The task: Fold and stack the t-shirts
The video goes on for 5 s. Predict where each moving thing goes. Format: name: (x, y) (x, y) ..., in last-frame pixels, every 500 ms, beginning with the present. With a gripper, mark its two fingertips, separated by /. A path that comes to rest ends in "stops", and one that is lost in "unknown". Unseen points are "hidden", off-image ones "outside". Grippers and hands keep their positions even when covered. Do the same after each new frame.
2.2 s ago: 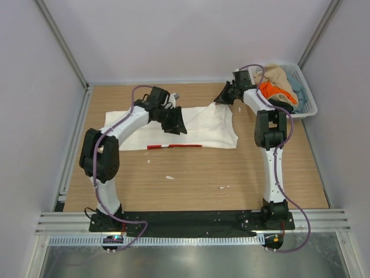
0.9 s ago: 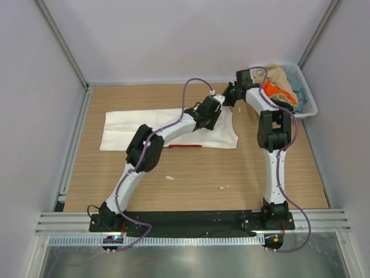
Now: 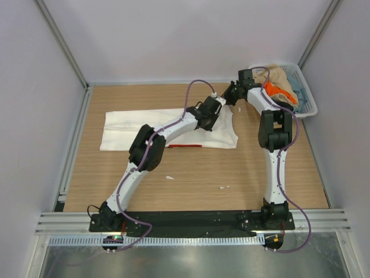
white t-shirt with red print: (172, 129) (172, 128) (172, 129) (172, 129) (172, 129) (172, 129) (172, 128) (171, 122) (174, 120) stops
robot's left gripper: (209, 126)/(209, 126) (201, 111)/(201, 111) (189, 121)/(189, 121) (188, 130)/(188, 130) (183, 135)/(188, 138) (148, 122)/(156, 123) (133, 133)/(141, 131) (140, 140)/(148, 138) (165, 130)/(171, 128) (190, 126)/(195, 124) (191, 127)/(195, 125)
robot's right gripper: (216, 101)/(216, 101) (218, 99)/(218, 99) (220, 114)/(220, 114) (222, 128)/(222, 128) (219, 137)/(224, 141) (210, 124)/(220, 130) (201, 119)/(210, 126) (198, 106)/(208, 108) (216, 104)/(228, 107) (224, 111)/(232, 114) (223, 113)/(231, 117)

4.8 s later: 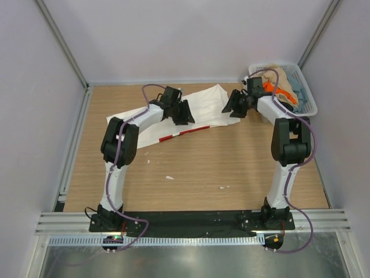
robot's left gripper: (190, 123)/(195, 121) (192, 127)/(195, 125) (195, 123)/(195, 123) (196, 120)/(196, 120) (191, 106)/(191, 106) (191, 101)/(191, 101) (192, 113)/(192, 113) (192, 116)/(192, 116) (187, 120)/(189, 119) (190, 112)/(190, 111) (189, 117)/(190, 116)
robot's right gripper: (223, 111)/(230, 115) (225, 117)/(232, 121) (224, 121)/(229, 124) (224, 123)/(224, 123) (220, 98)/(220, 99) (215, 94)/(215, 94) (218, 100)/(218, 100) (220, 115)/(220, 115) (222, 116)/(224, 118) (217, 102)/(218, 104) (209, 105)/(210, 106)

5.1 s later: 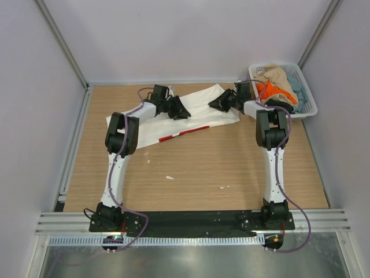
white t-shirt with red print: (174, 120) (174, 120) (174, 120) (174, 120) (174, 120) (176, 122) (186, 138) (186, 140) (186, 139) (183, 137) (182, 137)
robot's left gripper: (188, 117)/(191, 115) (183, 113)/(184, 112) (177, 138)/(177, 138) (164, 131)/(167, 129) (137, 142)/(141, 139) (140, 151)/(144, 150) (185, 179)/(190, 179) (192, 145)/(201, 144) (158, 146)/(172, 144) (149, 149)/(165, 146) (161, 169)/(174, 167)
robot's right gripper: (209, 104)/(210, 105) (206, 103)/(207, 104) (205, 124)/(206, 125) (200, 116)/(201, 118) (181, 117)/(187, 118) (193, 122)/(200, 123) (206, 121)/(217, 122) (210, 112)/(222, 114) (201, 114)/(217, 115) (184, 106)/(201, 107) (192, 93)/(211, 94)

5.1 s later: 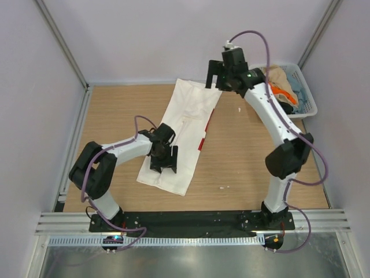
white t-shirt with red print: (182, 137) (188, 138) (195, 139) (196, 139) (196, 139) (196, 139) (196, 139) (196, 142) (196, 139) (196, 129) (196, 122)
robot's left gripper: (163, 172)/(176, 172) (194, 179)/(206, 177) (170, 151)/(179, 147) (165, 184)/(174, 179) (166, 192)/(173, 189) (168, 193)/(175, 189) (173, 193)/(175, 191) (172, 194)/(172, 194) (169, 198)/(169, 198) (178, 152)/(178, 152) (176, 129)/(176, 129)
robot's right gripper: (206, 85)/(226, 87) (213, 106)/(233, 107) (202, 116)/(218, 116) (218, 174)/(231, 176) (218, 184)/(227, 187) (217, 186)/(224, 189) (219, 189)/(222, 191) (222, 194)/(222, 194) (222, 198)/(223, 198) (219, 155)/(220, 156) (217, 127)/(218, 128)

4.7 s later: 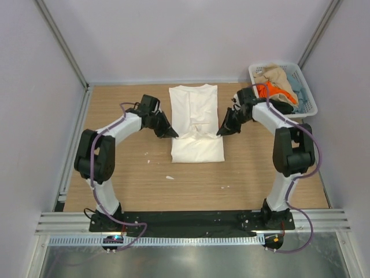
robot's left gripper: (177, 136)/(177, 136) (177, 128)/(177, 128) (176, 128)/(176, 128) (170, 119)/(175, 115) (189, 128)/(189, 127) (194, 124)/(194, 124) (189, 121)/(189, 121) (189, 114)/(190, 113) (189, 145)/(189, 144) (186, 155)/(186, 155) (181, 158)/(182, 157)
robot's right gripper: (218, 134)/(219, 135) (217, 126)/(217, 126) (216, 123)/(217, 123) (219, 117)/(227, 120) (210, 127)/(210, 127) (204, 121)/(204, 121) (209, 117)/(209, 117) (216, 105)/(217, 106) (195, 144)/(196, 144) (200, 155)/(200, 155) (222, 155)/(222, 155)

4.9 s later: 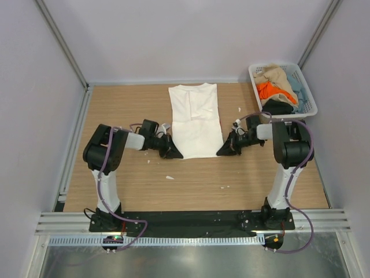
robot's left gripper: (182, 157)/(182, 157) (184, 135)/(185, 135) (184, 125)/(184, 125) (182, 123)/(182, 123) (170, 117)/(173, 115) (168, 163)/(175, 158) (173, 158)/(177, 151) (174, 158)/(177, 152) (175, 157)/(176, 153) stops
robot's right gripper: (217, 154)/(217, 154) (222, 140)/(222, 140) (196, 121)/(196, 121) (214, 118)/(215, 118) (230, 117)/(238, 122) (222, 156)/(230, 162) (220, 156)/(226, 162) (221, 154)/(225, 159) (222, 154)/(226, 160) (223, 154)/(226, 160) (223, 157)/(223, 157)

